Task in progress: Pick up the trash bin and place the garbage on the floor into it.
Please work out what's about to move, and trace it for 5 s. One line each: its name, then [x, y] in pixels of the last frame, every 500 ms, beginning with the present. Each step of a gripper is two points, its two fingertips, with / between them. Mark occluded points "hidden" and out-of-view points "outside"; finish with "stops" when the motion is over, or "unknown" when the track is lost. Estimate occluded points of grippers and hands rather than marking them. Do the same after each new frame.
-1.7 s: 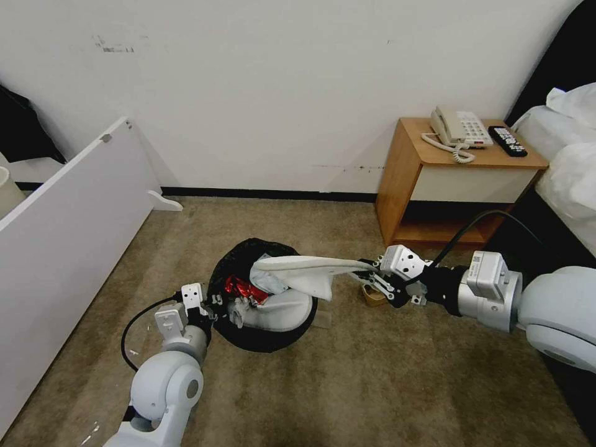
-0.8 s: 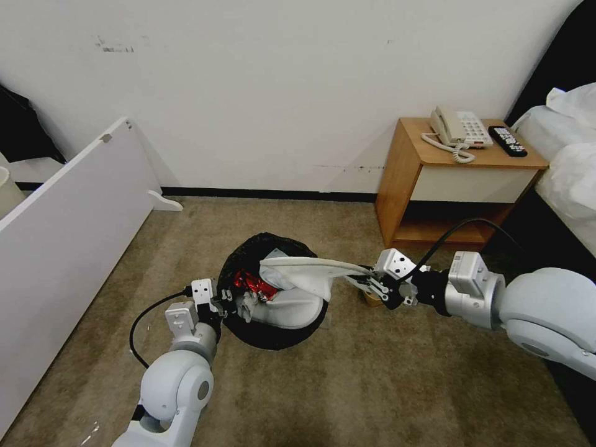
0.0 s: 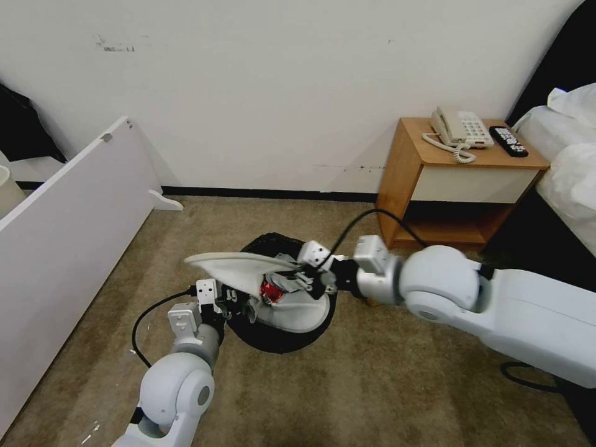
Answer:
trash bin with black liner: [279, 293] [272, 292] [265, 290] [256, 286] [250, 277] [260, 280] [261, 285] [259, 285] [251, 279] stops
white slipper: [245, 272] [252, 270] [260, 268] [281, 271] [297, 286] [277, 280] [269, 275] [270, 278] [271, 283] [269, 279] [285, 270]
robot's left gripper: [233, 282]/[233, 282] [227, 280]/[227, 280] [220, 280]/[221, 280] [211, 280]/[212, 280] [205, 270]/[206, 269] [212, 268]/[213, 268] [215, 272]/[216, 272] [217, 273]/[217, 273] [204, 267]/[205, 267] stops
robot's right gripper: [282, 268]/[282, 269] [278, 274]/[278, 275] [293, 270]/[292, 271] [310, 276]/[310, 277] [323, 300]/[322, 300] [305, 303]/[304, 303] [291, 289]/[290, 290] [296, 294]/[295, 295] [298, 307]/[297, 308] [291, 308]/[290, 308] [279, 324]/[278, 324]

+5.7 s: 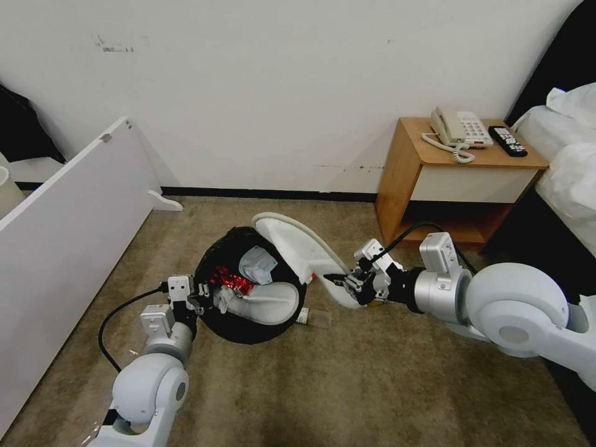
trash bin with black liner: [250, 286] [264, 289] [279, 293] [286, 293] [286, 292] [287, 292] [288, 291] [287, 290] [286, 288] [283, 288] [281, 289]
white slipper: [306, 257] [290, 242] [273, 226] [262, 232] [258, 243] [256, 249] [254, 254] [253, 255] [252, 256] [251, 254] [248, 257]
robot's left gripper: [204, 274]/[205, 273] [221, 290]/[222, 290] [238, 296]/[238, 296] [244, 292]/[245, 291] [246, 292]/[247, 292] [246, 293]/[246, 293] [245, 289]/[245, 289] [245, 287]/[245, 287] [244, 286]/[244, 286] [240, 285]/[240, 285] [237, 285]/[237, 285]
robot's right gripper: [329, 274]/[329, 274] [310, 245]/[309, 246] [300, 228]/[300, 229] [293, 239]/[293, 240] [278, 251]/[277, 251] [276, 253]/[275, 254] [278, 259]/[278, 260] [274, 259]/[273, 259] [278, 258]/[277, 259] [280, 256]/[280, 257] [283, 252]/[277, 262]

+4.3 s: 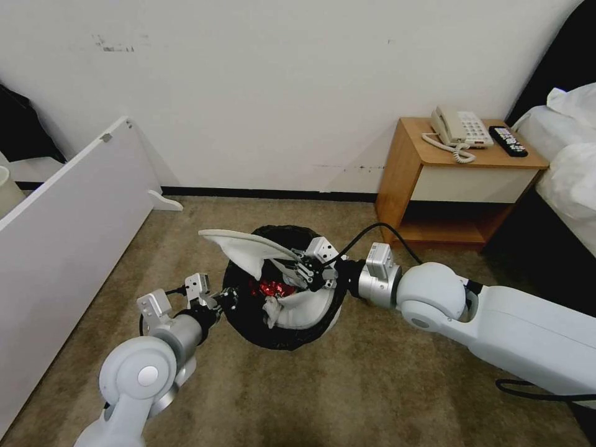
trash bin with black liner: [284, 288] [282, 289] [279, 288] [275, 288] [273, 288] [277, 292] [276, 292] stops
white slipper: [252, 254] [250, 253] [245, 273] [239, 290] [238, 291] [236, 285] [235, 286] stops
robot's left gripper: [241, 285]/[242, 285] [239, 285]/[239, 285] [236, 286]/[236, 286] [231, 284]/[232, 284] [230, 284]/[230, 284] [231, 290]/[231, 290] [232, 288]/[233, 288] [228, 287]/[229, 286] stops
robot's right gripper: [278, 256]/[278, 257] [281, 254]/[279, 258] [288, 247]/[273, 271] [293, 245]/[272, 281] [292, 244]/[271, 281] [291, 235]/[267, 269] [287, 238]/[262, 270] [281, 246]/[257, 279] [289, 246]/[263, 279] [285, 244]/[257, 273] [281, 242]/[252, 267]

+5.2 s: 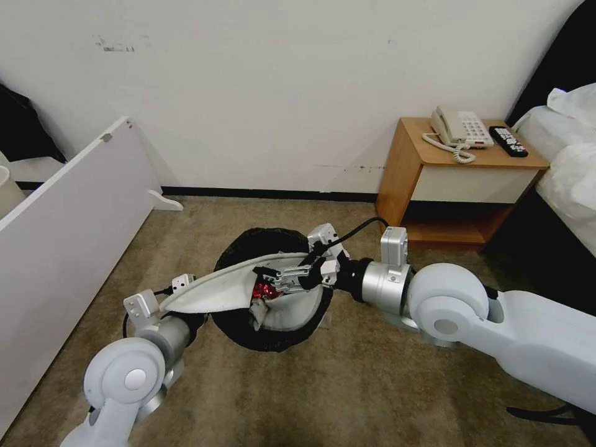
trash bin with black liner: [272, 290] [270, 289] [270, 288] [270, 289] [268, 291] [261, 294] [253, 298] [242, 300] [224, 299] [207, 298] [195, 299]
white slipper: [231, 285] [233, 281] [233, 279] [236, 278] [237, 278] [231, 280] [224, 284] [214, 287] [200, 289] [186, 291] [174, 293]
robot's left gripper: [228, 287]/[228, 287] [226, 286]/[227, 286] [225, 285]/[225, 285] [226, 285]/[226, 285] [223, 289]/[224, 289] [221, 293]/[221, 293] [213, 298]/[213, 298] [200, 299]/[201, 299] [184, 298]/[185, 298] [160, 297]/[161, 297] [147, 300]/[148, 299]
robot's right gripper: [284, 242]/[254, 267] [294, 242]/[266, 266] [293, 246]/[264, 269] [293, 244]/[264, 267] [295, 240]/[266, 263] [300, 236]/[271, 259] [314, 216]/[282, 240] [341, 202]/[306, 224] [360, 197]/[322, 214] [388, 206]/[349, 221] [403, 213]/[362, 232]

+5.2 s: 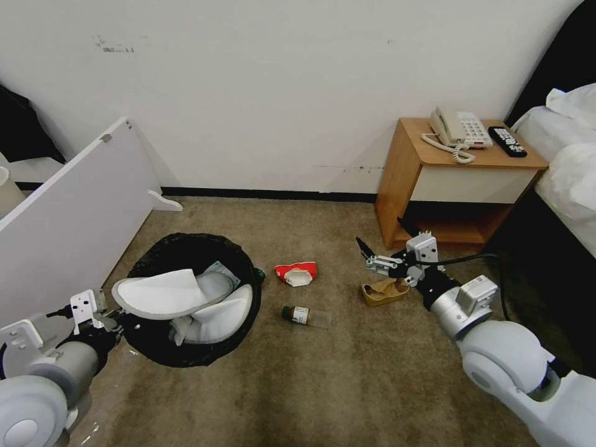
trash bin with black liner: [191, 300] [179, 297] [173, 290] [173, 289] [174, 288] [174, 289] [173, 291] [178, 291] [188, 285] stops
white slipper: [170, 293] [159, 291] [155, 286] [156, 285] [158, 284] [160, 284] [160, 287] [164, 286] [175, 281] stops
clear bottle with dark cap and white label: [306, 317] [306, 317] [306, 317] [307, 323] [309, 356] [311, 383] [312, 392] stops
robot's left gripper: [142, 300]/[143, 300] [131, 298]/[132, 298] [123, 294]/[124, 294] [122, 293]/[123, 293] [123, 292]/[124, 292] [126, 292]/[127, 291] [125, 296]/[126, 296] [127, 295]/[128, 294] [141, 290]/[142, 289] [147, 286]/[148, 286] [146, 285]/[146, 284]
robot's right gripper: [401, 220]/[360, 238] [401, 230]/[359, 246] [398, 235]/[357, 251] [398, 236]/[357, 252] [396, 238]/[355, 253] [392, 241]/[352, 256] [365, 289]/[330, 310] [361, 309]/[329, 332] [332, 321]/[304, 345] [329, 344]/[303, 370] [327, 359]/[303, 386]

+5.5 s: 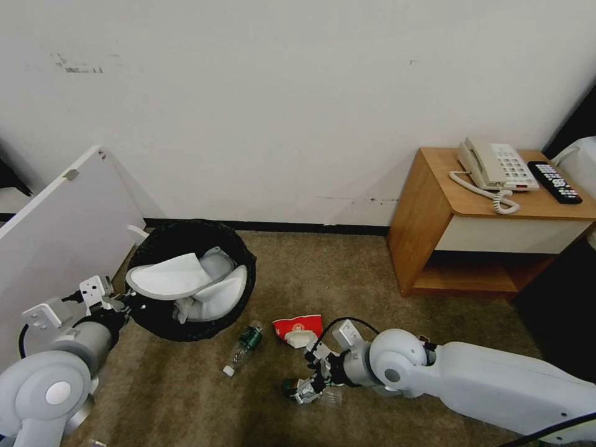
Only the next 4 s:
trash bin with black liner: [191, 280] [200, 281] [205, 283] [210, 285] [213, 286] stops
white slipper: [178, 277] [186, 276] [193, 279] [197, 280] [201, 281] stops
robot's left gripper: [145, 283]/[145, 283] [154, 283]/[155, 282] [161, 285]/[161, 285] [163, 286]/[164, 286] [169, 286]/[170, 286] stops
robot's right gripper: [311, 365]/[287, 393] [320, 374]/[297, 399] [334, 379]/[312, 404] [347, 377]/[325, 400] [350, 374]/[330, 396] [338, 369]/[319, 394] [336, 374]/[318, 398] [332, 374]/[314, 398] [328, 367]/[310, 392]

